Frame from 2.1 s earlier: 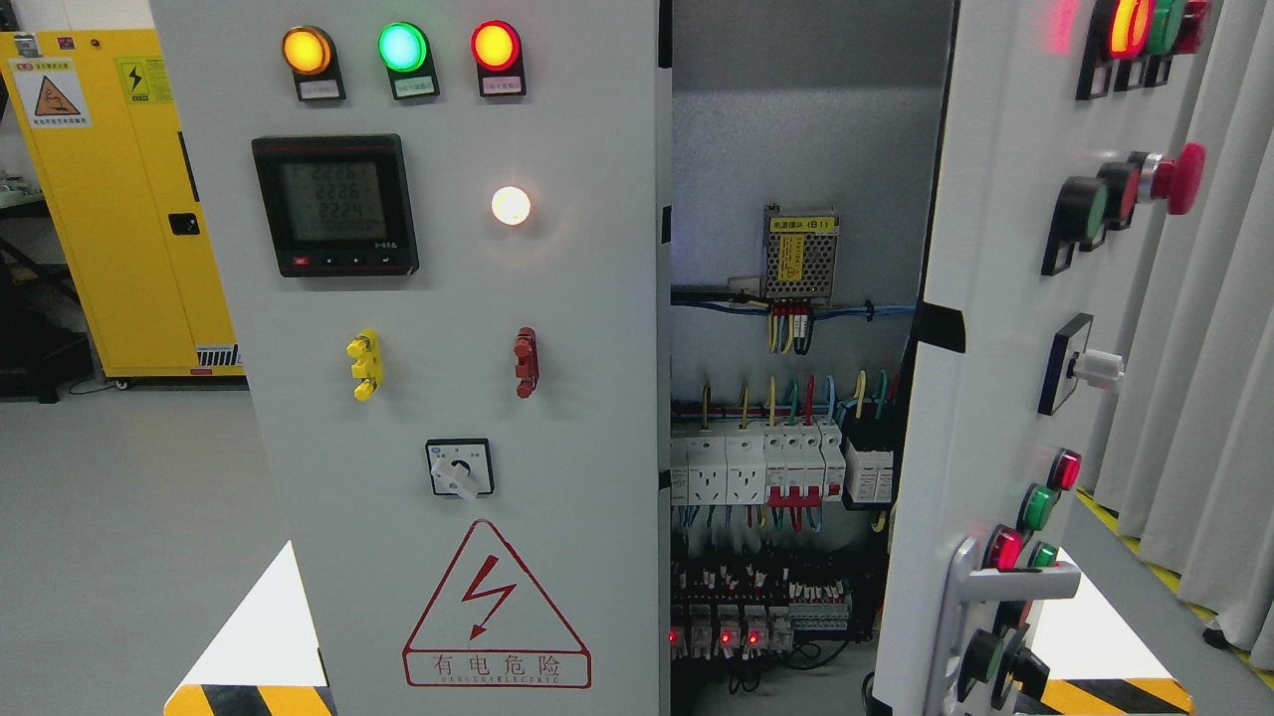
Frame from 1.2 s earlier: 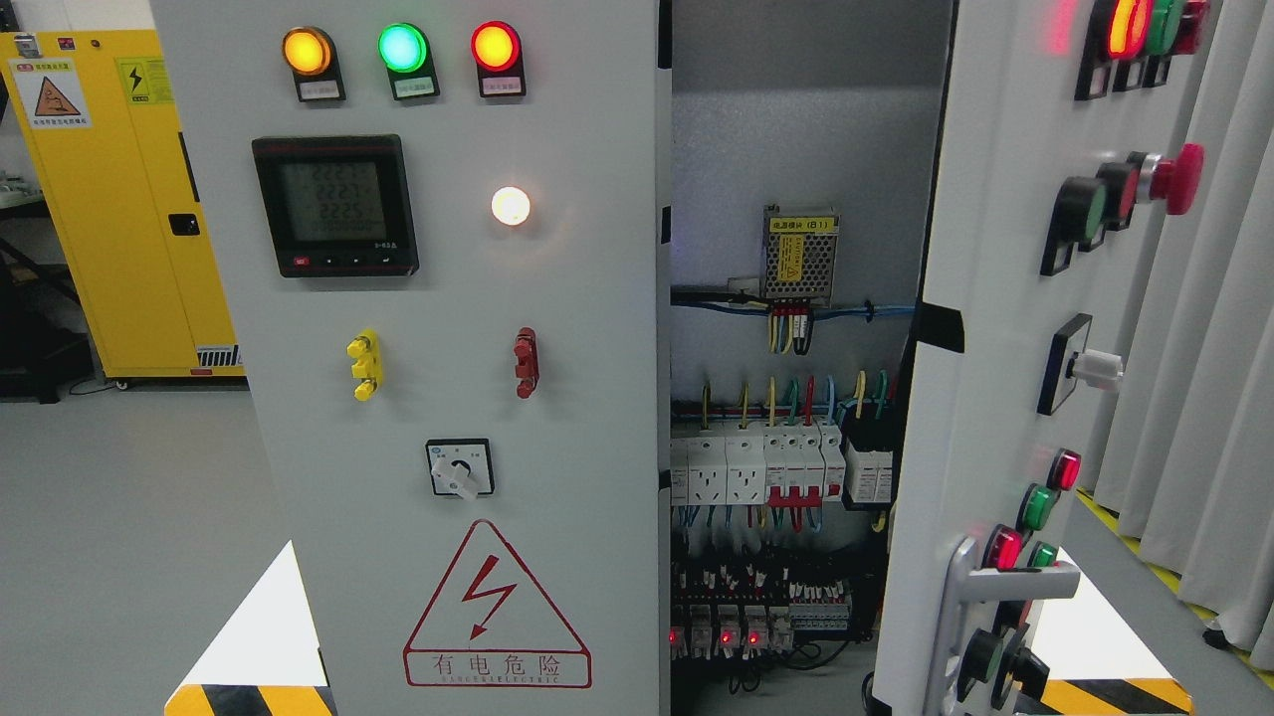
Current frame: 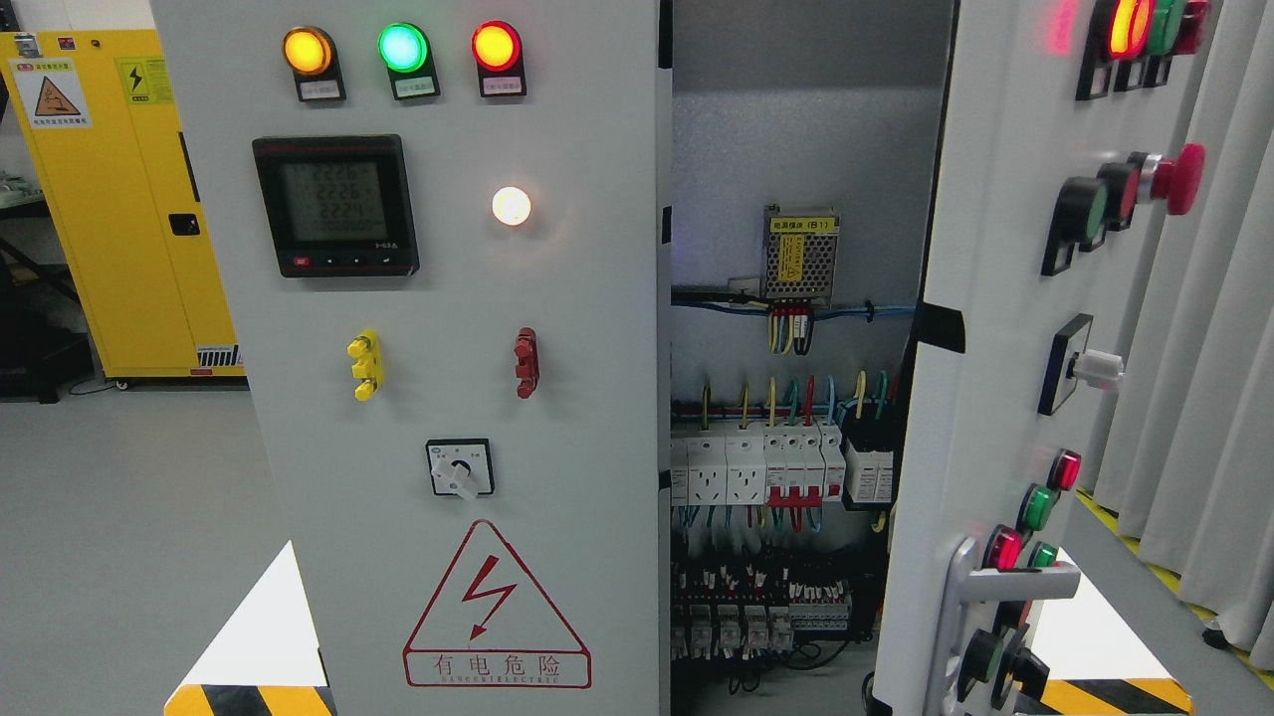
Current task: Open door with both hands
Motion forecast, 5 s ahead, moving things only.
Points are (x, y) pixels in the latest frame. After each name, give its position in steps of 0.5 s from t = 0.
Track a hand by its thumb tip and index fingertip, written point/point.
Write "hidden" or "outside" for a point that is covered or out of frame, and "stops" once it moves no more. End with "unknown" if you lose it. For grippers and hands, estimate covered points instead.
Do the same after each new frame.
left hand: outside outside (20, 714)/(215, 712) (8, 659)/(230, 644) (2, 576)/(255, 565) (47, 507)/(303, 510) (121, 444)/(367, 455) (194, 380)/(431, 399) (335, 340)/(555, 372) (524, 317)/(721, 366) (713, 294)/(887, 359)

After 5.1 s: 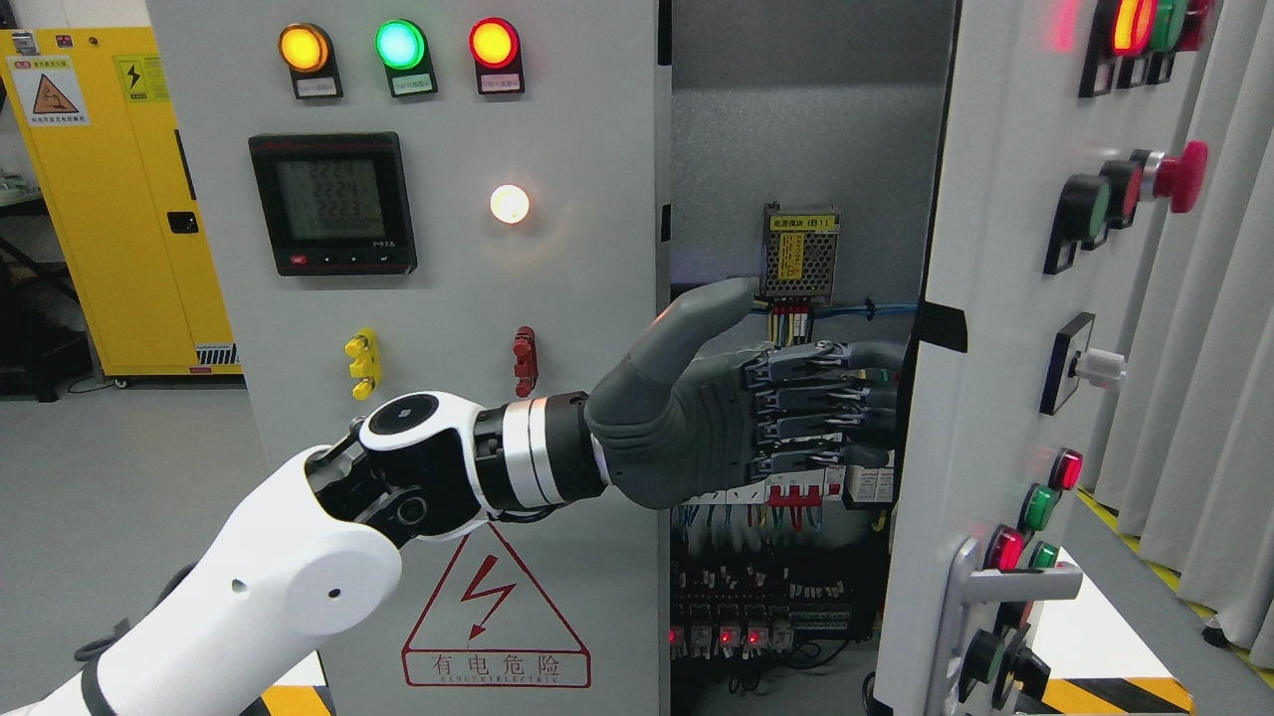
grey cabinet door with push buttons and handle: (1019, 348) (1074, 349) (1123, 353) (1160, 362) (1167, 370) (1171, 375) (1175, 378) stops
left hand: (754, 288)/(924, 358) (833, 285)/(1012, 372) (916, 282)/(1102, 383) (1008, 284)/(1195, 392) (1101, 287)/(1244, 400) (1188, 290)/(1272, 405) (1245, 299)/(1272, 413) (1272, 304)/(1272, 419) (1272, 310)/(1272, 425) (1272, 312)/(1272, 430) (1241, 325)/(1248, 439)

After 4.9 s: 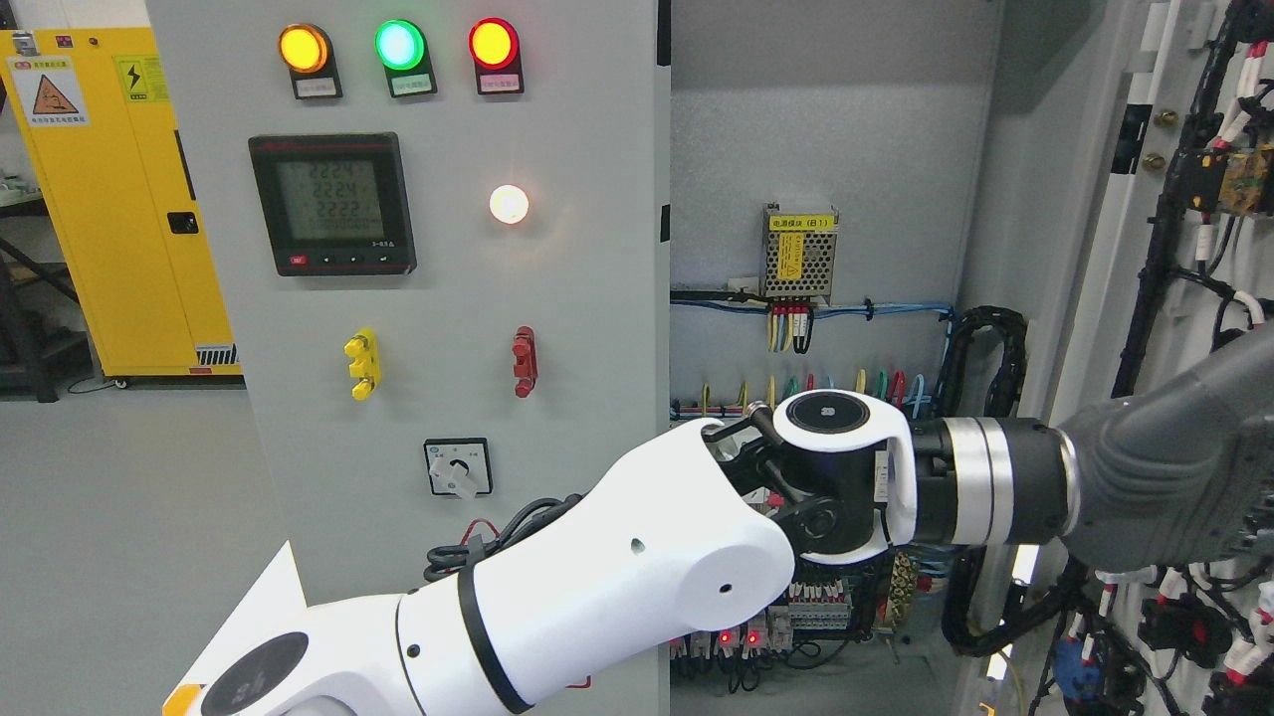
left hand: (1272, 314)/(1272, 434) (1084, 375)/(1126, 466) (894, 436)/(978, 499) (737, 590)/(845, 616) outside outside outside outside outside outside outside

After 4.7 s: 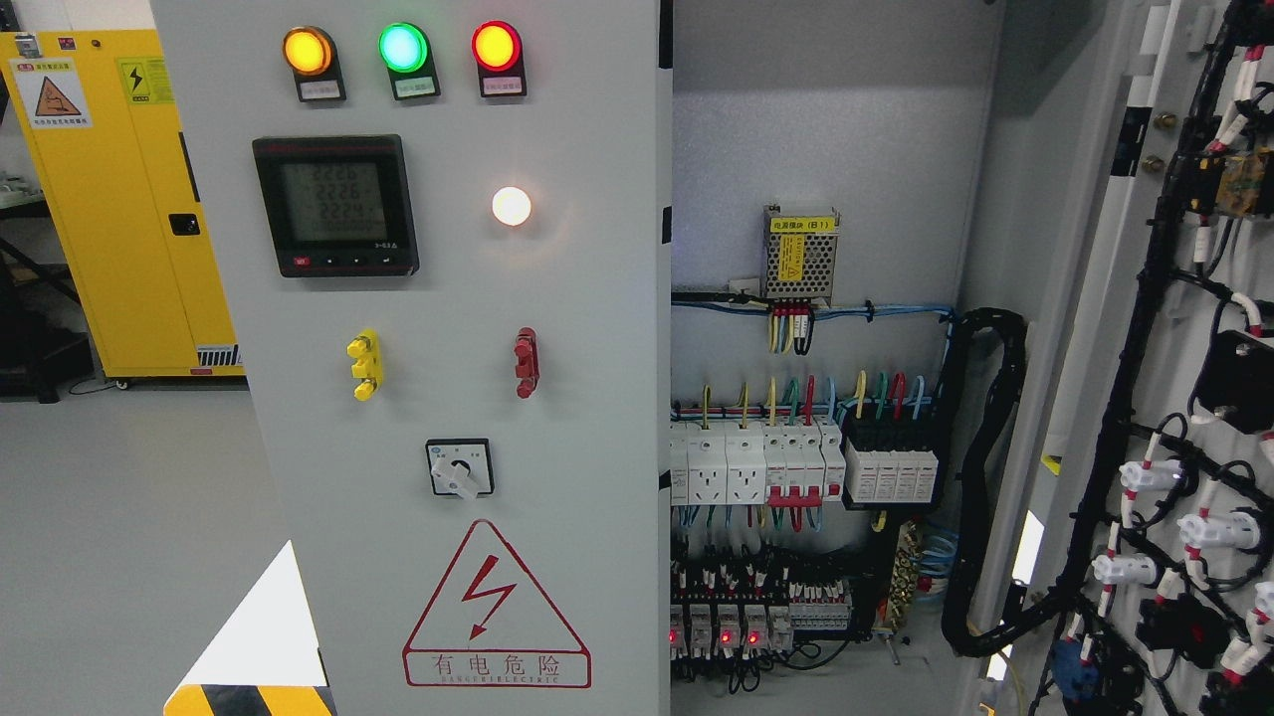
right hand: outside outside outside outside (876, 666)/(820, 601) (832, 559)/(788, 505) (787, 451)/(756, 408) (753, 382)/(719, 352) (741, 364)/(693, 342) (748, 359)/(692, 343) (749, 357)/(684, 345)

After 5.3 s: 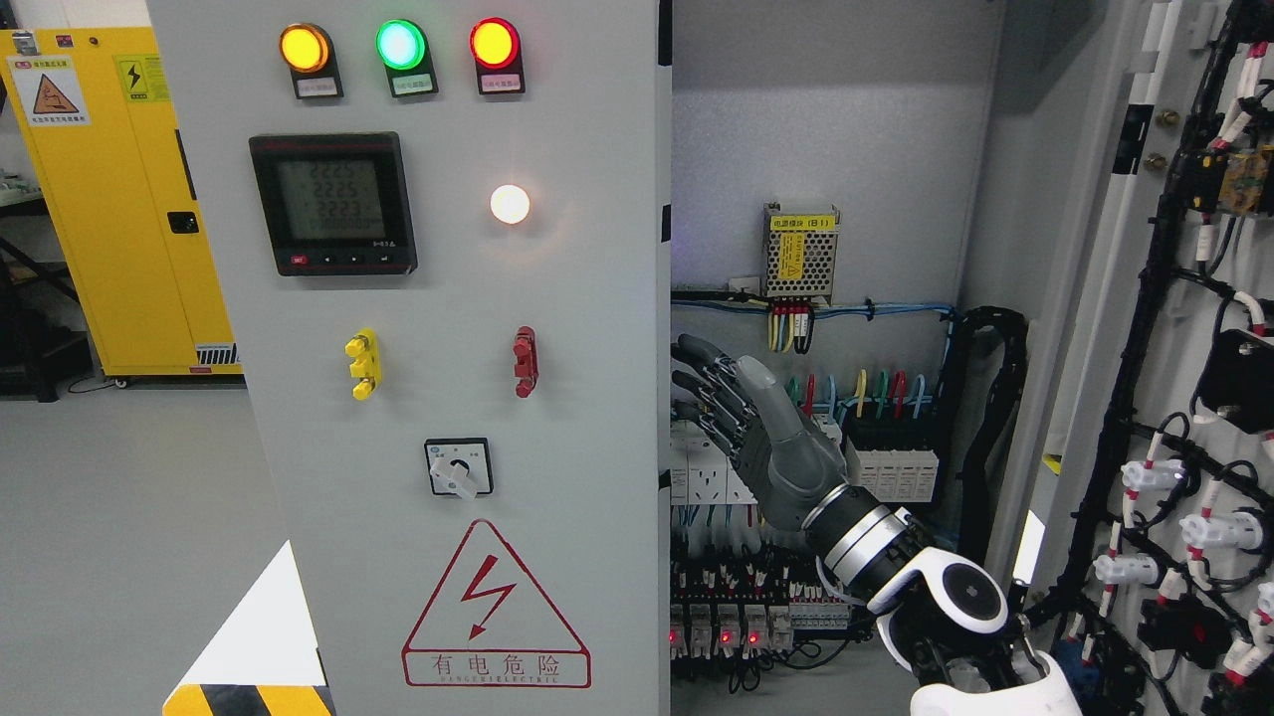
grey cabinet door with meter and warning sign: (438, 348) (438, 348) (438, 348) (438, 348) (438, 348) (438, 348) (434, 348) (430, 348) (425, 348) (308, 350) (123, 378)
right hand: (742, 358)/(673, 346) (735, 354)/(664, 345) (739, 345)/(669, 342) (741, 343)/(666, 342) (733, 346)/(653, 343) (726, 344)/(643, 345) (719, 345)/(636, 347) (713, 345)/(630, 347) (706, 346)/(624, 348) (710, 359)/(624, 353) (697, 415)/(600, 406)

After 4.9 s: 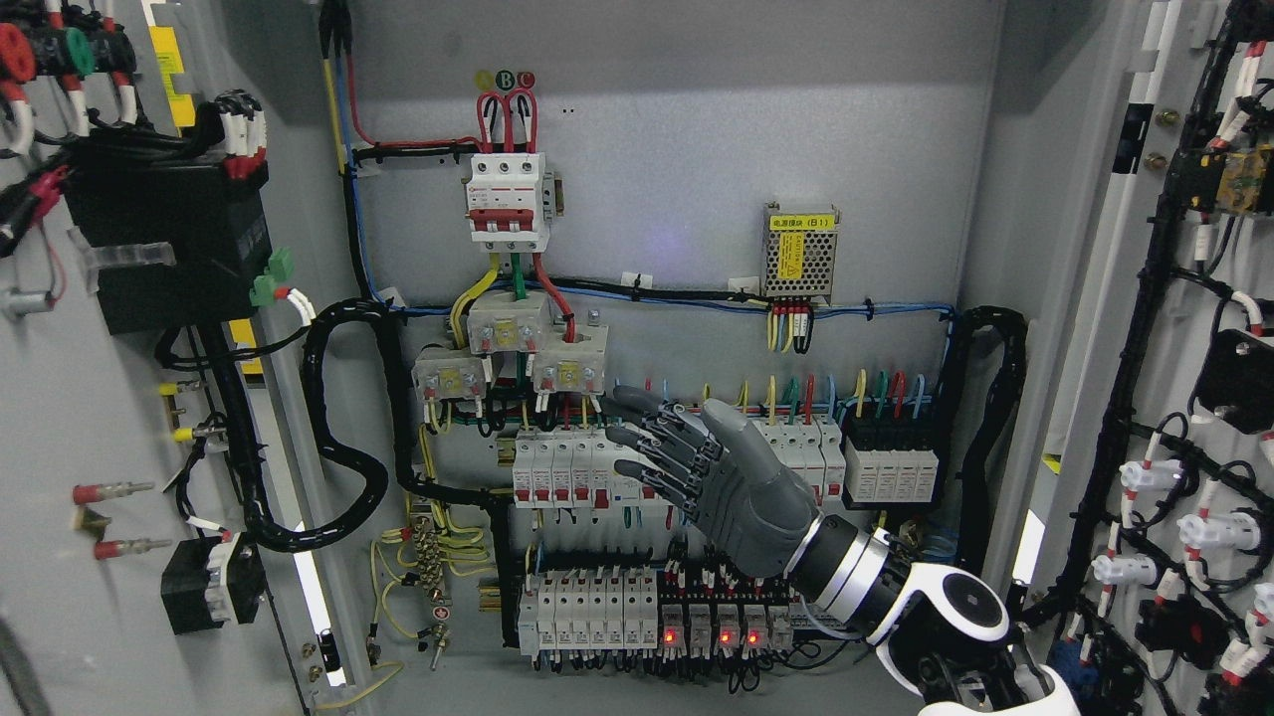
right hand: (707, 402)/(609, 394) (653, 479)/(555, 465) (574, 577)/(474, 564) (512, 644)/(408, 632) outside outside outside outside outside outside (627, 714)/(528, 698)

